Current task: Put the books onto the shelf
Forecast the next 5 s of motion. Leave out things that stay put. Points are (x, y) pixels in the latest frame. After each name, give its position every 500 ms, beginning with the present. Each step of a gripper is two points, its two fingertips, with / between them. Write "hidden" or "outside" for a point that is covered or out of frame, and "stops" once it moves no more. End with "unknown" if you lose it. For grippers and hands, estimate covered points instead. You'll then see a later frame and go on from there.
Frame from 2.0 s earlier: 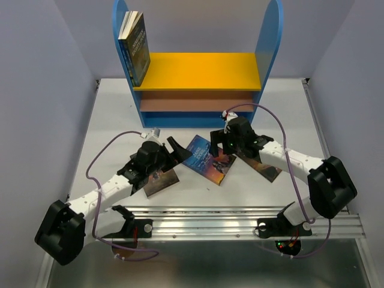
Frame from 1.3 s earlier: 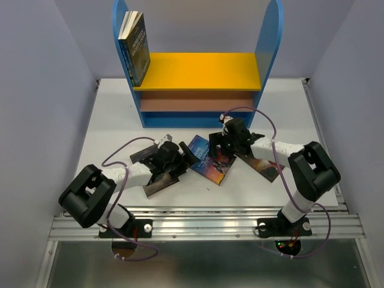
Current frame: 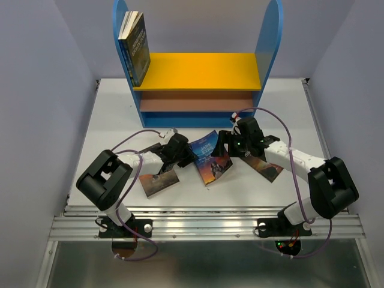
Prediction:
blue Jane Eyre book: (211, 158) (209, 157) (212, 152) (212, 142) (211, 132) (209, 129) (204, 129) (193, 102) (180, 70) (166, 44) (147, 45)
robot's left gripper: (194, 161)/(197, 158) (194, 161)/(197, 158) (186, 158)/(201, 150) (185, 137)/(199, 134) (188, 133)/(200, 131) (200, 134)/(202, 135) (196, 130)/(199, 132) (181, 108)/(186, 110) (169, 57)/(177, 59) (158, 52)/(165, 53) (139, 53)/(146, 53)
robot's right gripper: (210, 155)/(223, 156) (214, 157)/(216, 157) (216, 152)/(219, 152) (224, 136)/(226, 136) (221, 134)/(223, 133) (219, 135)/(221, 134) (222, 124)/(232, 122) (238, 108)/(257, 111) stops

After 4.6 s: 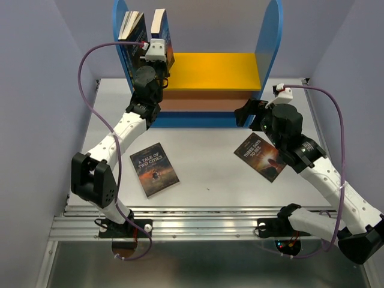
blue Jane Eyre book: (162, 44) (143, 46) (142, 47) stops
robot's left gripper: (155, 52)/(162, 52) (137, 54)/(144, 53) (136, 56)/(143, 54) (136, 56)/(143, 55) (133, 55)/(144, 53) (130, 53)/(145, 49) (102, 55)/(128, 44) (124, 48)/(153, 48) (176, 44)/(200, 48) (161, 46)/(184, 42) (151, 45)/(173, 41)

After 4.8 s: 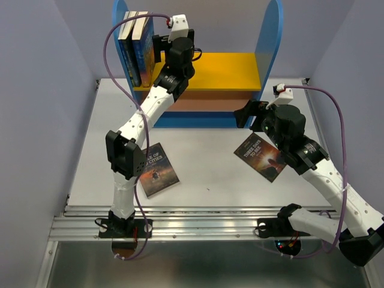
robot's left gripper: (156, 46)/(178, 42) (146, 45)/(167, 39) (147, 52)/(169, 48) (148, 49)/(171, 45) (151, 45)/(173, 42) (152, 39)/(175, 37) (152, 30)/(176, 29) (158, 26)/(183, 28) (150, 31)/(177, 37) (184, 126)/(201, 128) (198, 153)/(213, 152)
robot's right gripper: (236, 110)/(257, 111) (236, 110)/(257, 111) (236, 110)/(257, 111) (236, 110)/(257, 111) (236, 110)/(257, 111) (236, 110)/(257, 111) (236, 110)/(257, 111) (235, 111)/(256, 112) (234, 112)/(255, 112) (249, 130)/(269, 136) (271, 136)/(287, 146)

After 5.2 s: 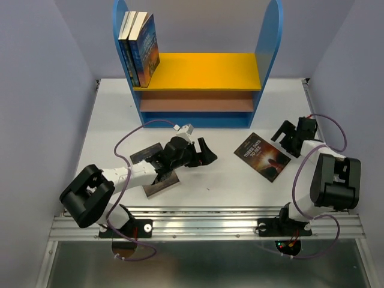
dark Three Days to See book: (262, 157) (257, 159) (243, 161) (238, 160) (236, 158) (235, 158) (235, 157) (241, 137) (239, 128) (235, 126) (234, 126)
robot's left gripper: (202, 158)/(217, 157) (210, 165)/(225, 163) (212, 164)/(228, 161) (220, 162)/(226, 161) (219, 162)/(222, 161) (219, 162)/(222, 161) (219, 162)/(223, 161) (206, 143)/(220, 140) (211, 139)/(217, 140) (213, 133)/(219, 136) (218, 131)/(220, 135)
robot's right gripper: (271, 139)/(286, 149) (261, 144)/(275, 154) (244, 154)/(258, 164) (240, 154)/(252, 163) (239, 149)/(249, 158) (239, 156)/(245, 161) (243, 159)/(243, 159) (248, 141)/(248, 141) (247, 131)/(247, 131) stops

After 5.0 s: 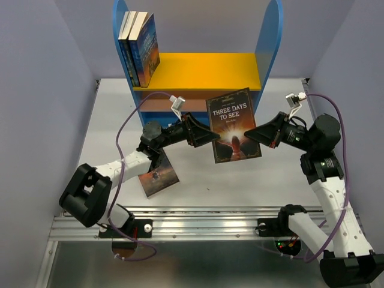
dark Three Days to See book: (234, 126) (229, 127) (220, 105) (198, 68) (177, 49) (163, 47) (151, 46) (150, 48) (151, 48) stops
robot's left gripper: (218, 131)/(220, 135) (220, 134)/(220, 134) (215, 120)/(216, 121) (193, 74)/(195, 74) (172, 60)/(174, 60) (151, 58)/(153, 58) (146, 58)/(148, 58) (146, 61)/(148, 60) (144, 61)/(151, 60) stops
robot's right gripper: (245, 133)/(245, 133) (242, 133)/(242, 133) (243, 124)/(254, 124) (249, 124)/(264, 126) (250, 123)/(266, 125) (249, 123)/(265, 126) stops

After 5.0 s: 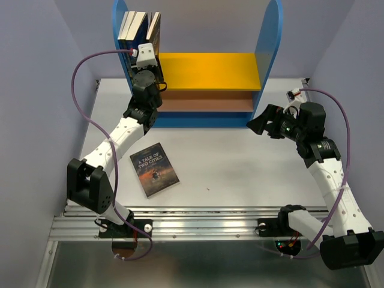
robot's left gripper: (142, 62)/(152, 60) (139, 56)/(147, 54) (140, 49)/(143, 48) (138, 52)/(145, 50) (136, 55)/(145, 52) (122, 55)/(145, 47) (176, 39)/(204, 43) (186, 44)/(209, 44) (160, 44)/(182, 41) (160, 40)/(181, 37) (154, 47)/(174, 44)

